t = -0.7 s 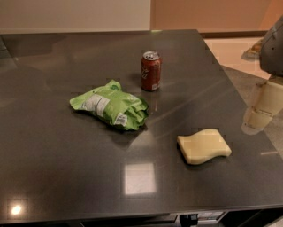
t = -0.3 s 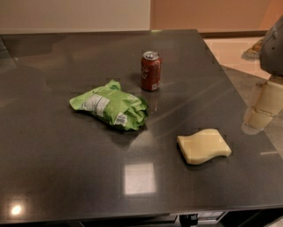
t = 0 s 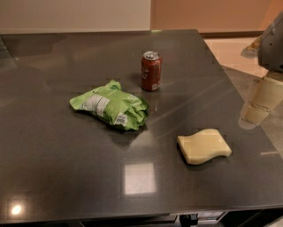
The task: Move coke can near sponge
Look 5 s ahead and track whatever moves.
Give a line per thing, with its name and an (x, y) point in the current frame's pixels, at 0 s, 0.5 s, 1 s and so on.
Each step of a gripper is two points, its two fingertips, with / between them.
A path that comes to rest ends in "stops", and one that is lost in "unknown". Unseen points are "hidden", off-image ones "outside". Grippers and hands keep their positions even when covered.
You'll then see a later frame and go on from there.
red coke can: (151, 71) (151, 71) (151, 71) (151, 71) (151, 71) (151, 71) (152, 70) (153, 70) (153, 69) (165, 67) (179, 74)
robot gripper: (247, 125)/(244, 53) (224, 109)/(230, 49) (200, 96)/(210, 47) (179, 87)/(189, 47) (165, 82)/(172, 49) (157, 79)/(164, 51) (153, 77)/(159, 54) (152, 74)/(157, 57) (150, 71)/(155, 60) (163, 70)/(167, 59) (178, 78)/(182, 65)

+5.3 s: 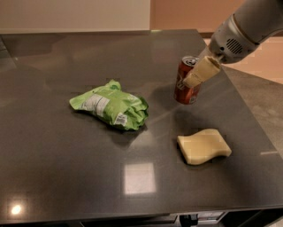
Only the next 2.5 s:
red coke can: (188, 80) (197, 92) (202, 100) (206, 105) (208, 106) (208, 107)
robot gripper: (187, 84)/(191, 71) (196, 97)/(199, 83) (200, 104)/(204, 90) (204, 109)/(207, 95) (206, 110)/(209, 96) (202, 117)/(211, 91)

